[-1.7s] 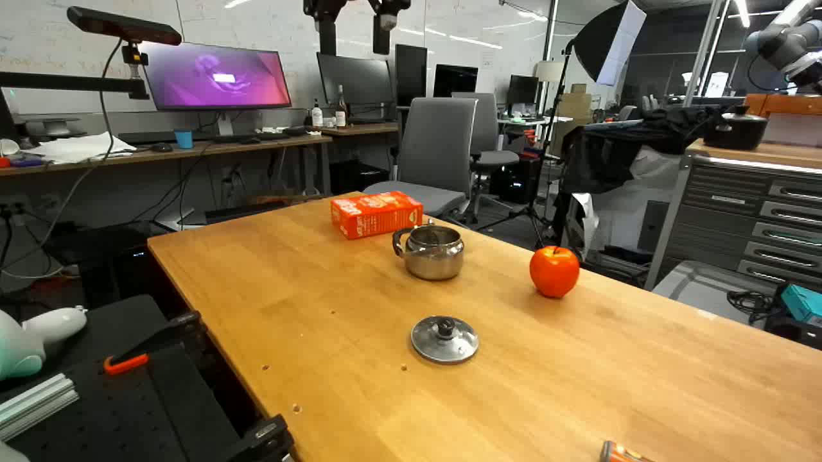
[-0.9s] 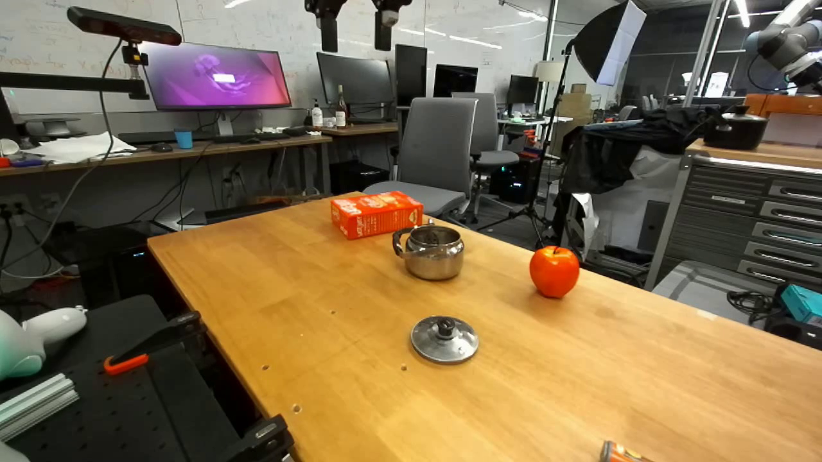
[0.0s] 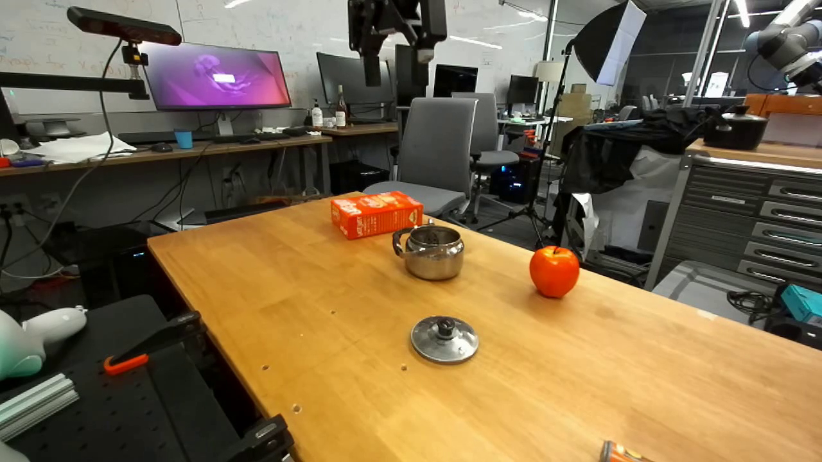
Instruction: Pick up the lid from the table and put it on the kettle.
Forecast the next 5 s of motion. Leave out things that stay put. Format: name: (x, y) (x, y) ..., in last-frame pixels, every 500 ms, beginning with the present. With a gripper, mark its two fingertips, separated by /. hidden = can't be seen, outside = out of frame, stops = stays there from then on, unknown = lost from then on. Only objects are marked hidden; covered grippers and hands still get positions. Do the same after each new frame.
gripper: (421, 85)/(377, 86) (442, 123)/(398, 119) (459, 177)/(416, 165) (472, 221)/(430, 203) (471, 260)/(430, 238) (468, 293)/(428, 267) (466, 311)/(427, 282) (465, 328)/(426, 298) (469, 334)/(433, 308) (456, 334)/(443, 325) (461, 336)/(448, 327)

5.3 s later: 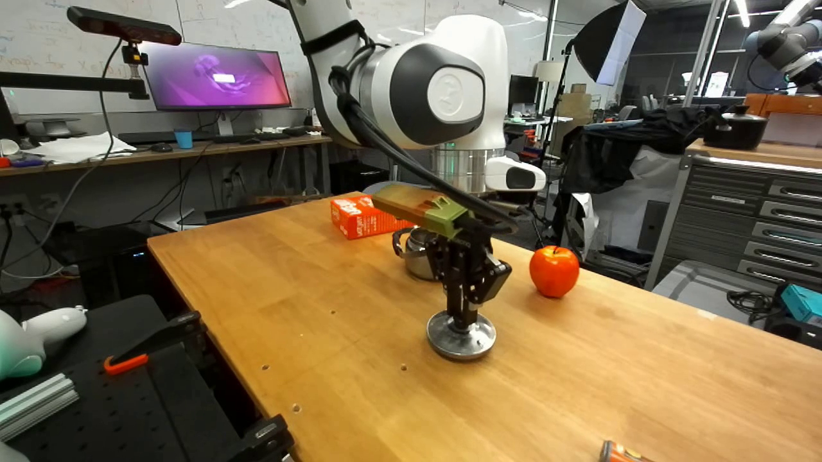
round metal lid with black knob: (461, 334) (467, 292) (461, 247) (451, 203) (442, 199) (441, 205) (440, 210) (438, 217) (436, 225) (434, 233) (434, 233)
gripper: (468, 324)/(454, 316) (474, 284)/(460, 278) (470, 236)/(456, 233) (458, 187)/(444, 186) (448, 186)/(435, 186) (448, 194)/(436, 193) (446, 199)/(434, 198) (448, 200)/(435, 199) (447, 208)/(435, 207) (442, 222)/(430, 220) (440, 222)/(429, 220)

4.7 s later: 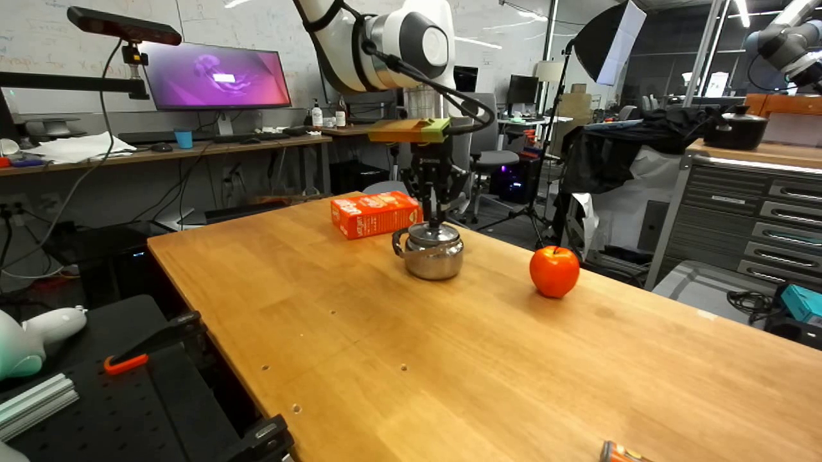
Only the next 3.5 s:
gripper: (441, 222)/(429, 220) (441, 221)/(429, 219) (442, 222)/(430, 220) (453, 218)/(420, 213) (456, 194)/(416, 191) (447, 167)/(405, 166) (447, 149)/(404, 148) (457, 135)/(412, 135)

